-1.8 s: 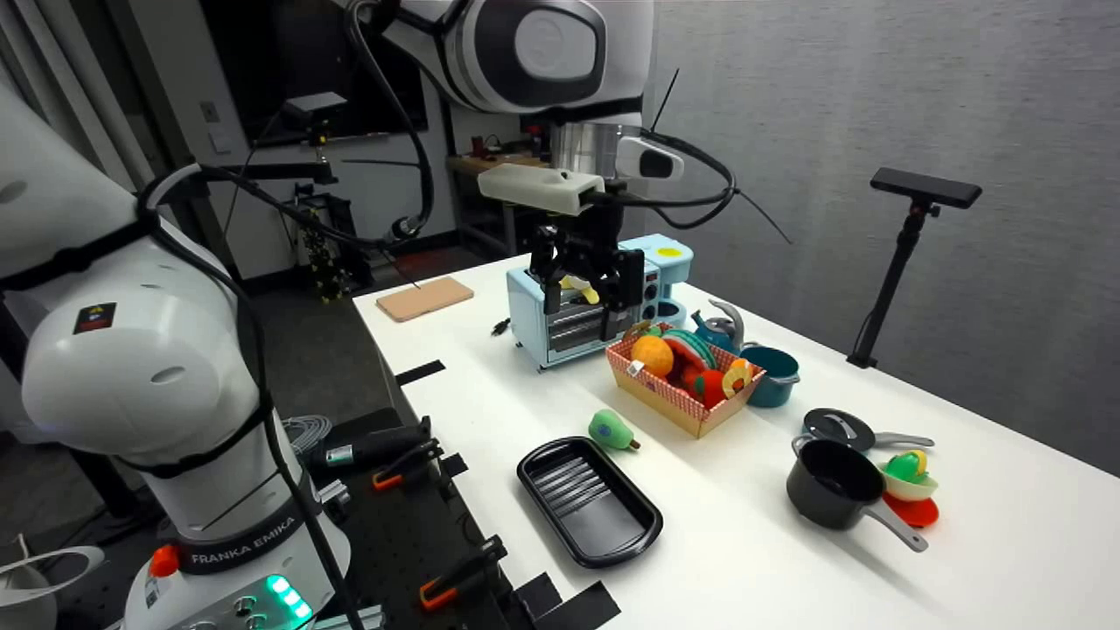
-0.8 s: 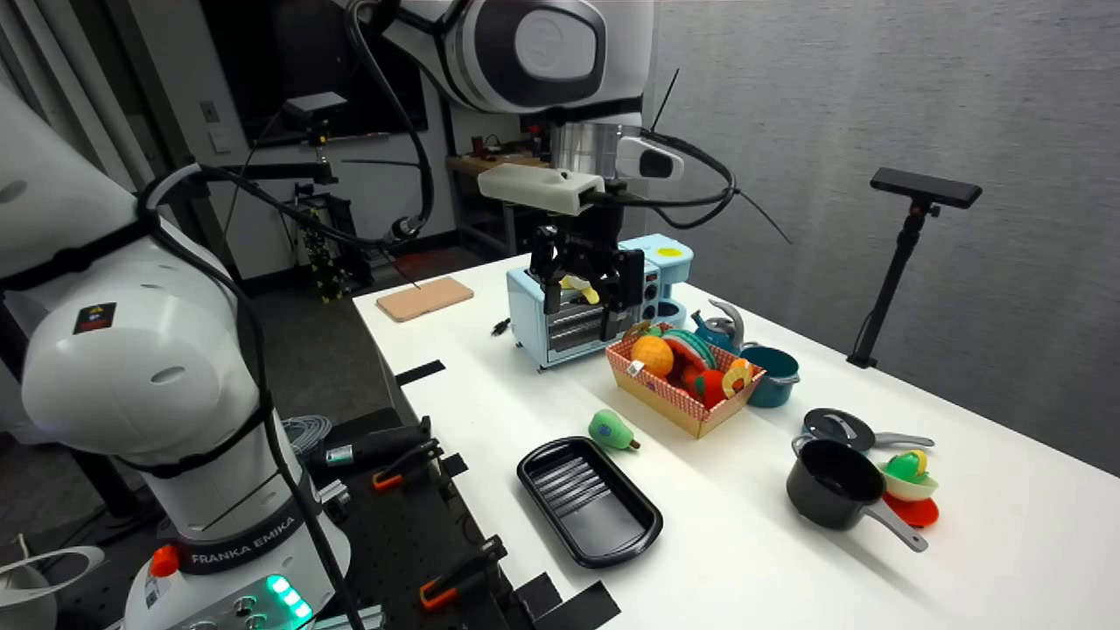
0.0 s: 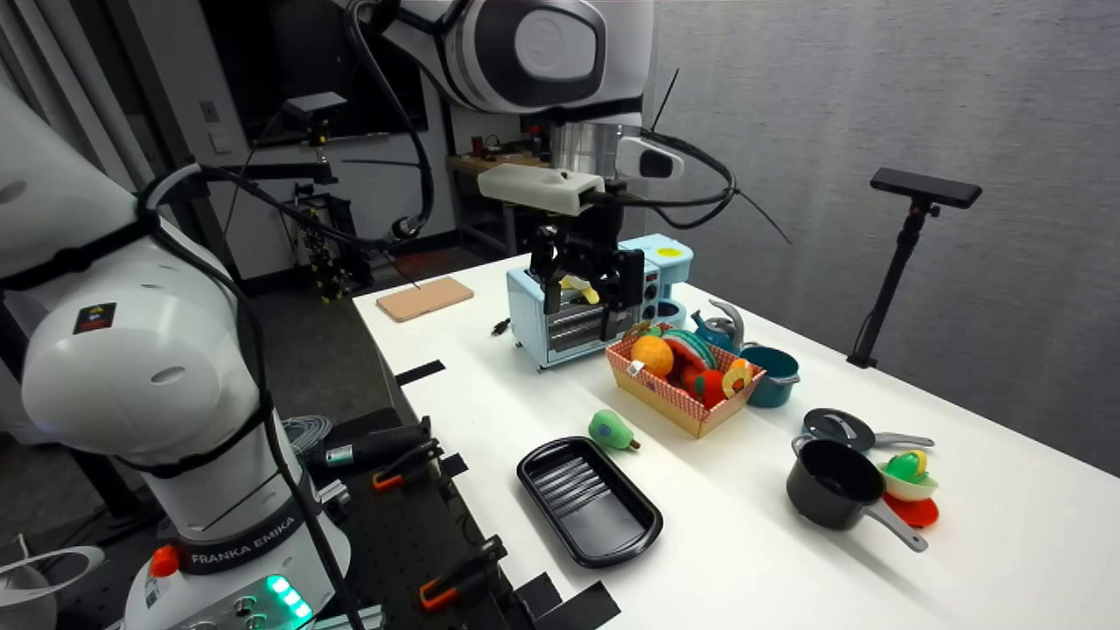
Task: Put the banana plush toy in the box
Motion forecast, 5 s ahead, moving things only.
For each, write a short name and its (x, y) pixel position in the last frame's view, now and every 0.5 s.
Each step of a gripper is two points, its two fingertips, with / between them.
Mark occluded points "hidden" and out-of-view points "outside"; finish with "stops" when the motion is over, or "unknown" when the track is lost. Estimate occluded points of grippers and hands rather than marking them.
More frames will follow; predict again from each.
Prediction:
gripper: (608, 338)/(556, 315) (608, 338)/(555, 315) (599, 349)/(548, 328) (589, 364)/(540, 348) (598, 353)/(547, 346) (595, 344)/(546, 344) (580, 340)/(533, 337) (575, 332)/(530, 329) (583, 309)/(539, 308) (588, 301)/(546, 302) (593, 298)/(552, 299)

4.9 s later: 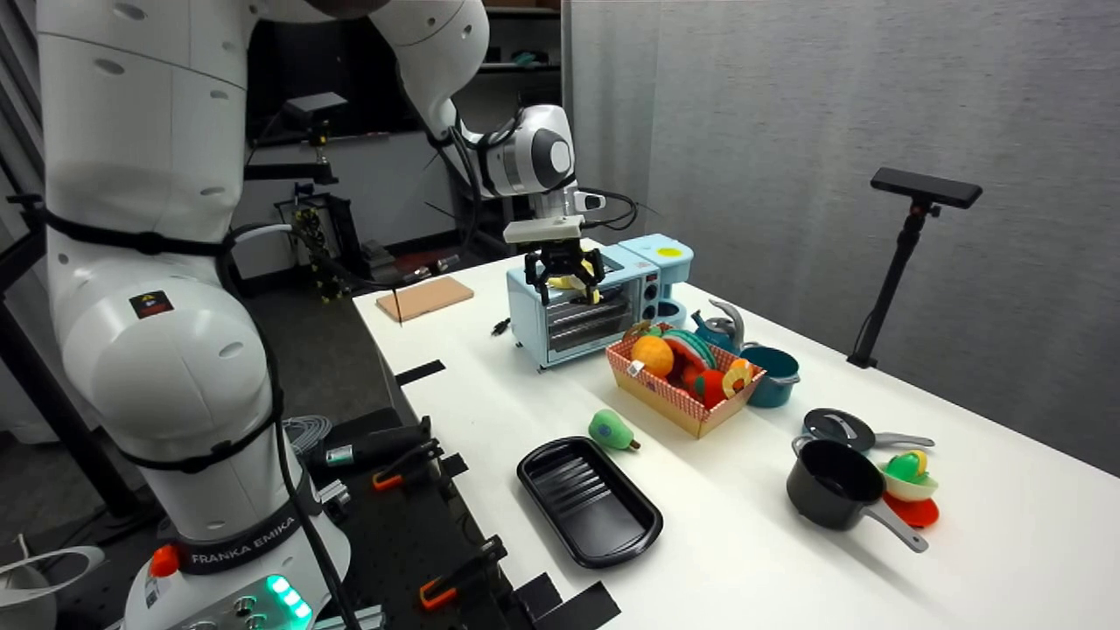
yellow banana plush toy: (579, 278) (579, 278) (579, 278) (578, 278) (576, 277) (575, 275) (580, 274) (597, 272) (616, 272) stops
gripper: (590, 302)/(549, 303) (599, 284)/(558, 286) (598, 276)/(559, 278) (595, 279)/(556, 281) (591, 286)/(556, 288) (580, 288)/(565, 289) (579, 290)/(576, 290) (597, 287)/(594, 287) (617, 291)/(614, 291) (609, 294)/(606, 293) (600, 292)/(597, 291)

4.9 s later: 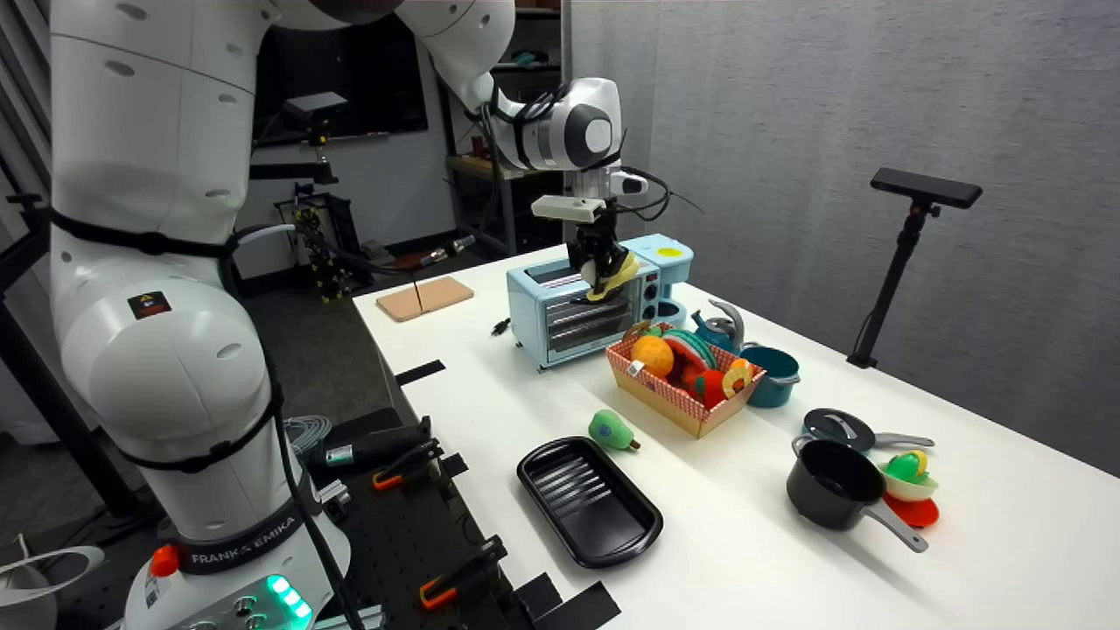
yellow banana plush toy: (607, 275) (647, 276) (708, 283) (714, 303) (709, 320) (719, 322) (713, 324) (702, 326) (693, 327) (692, 328) (688, 344)
gripper: (600, 292)/(597, 291) (634, 295)/(631, 294) (710, 302)/(707, 301) (701, 324)/(698, 323) (692, 342)/(689, 340) (699, 342)/(697, 340) (715, 347)/(712, 345) (704, 346)/(701, 344) (679, 347)/(676, 346) stops

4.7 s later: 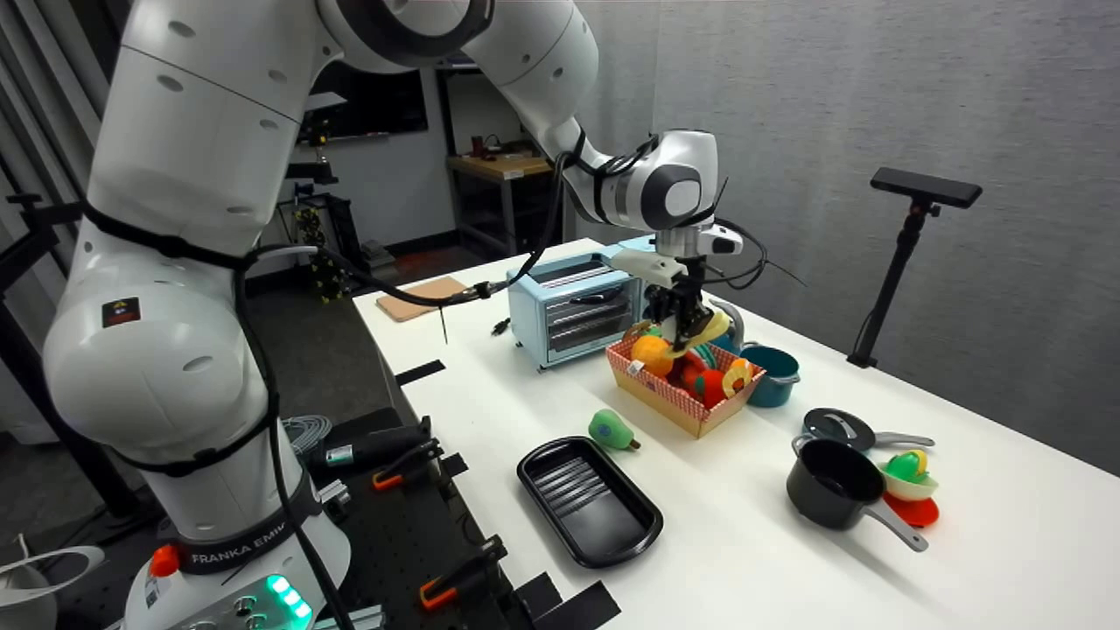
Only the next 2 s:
yellow banana plush toy: (691, 329) (686, 356) (683, 373) stops
gripper: (680, 350)/(677, 349) (686, 353)/(666, 343) (693, 350)/(658, 334) stops

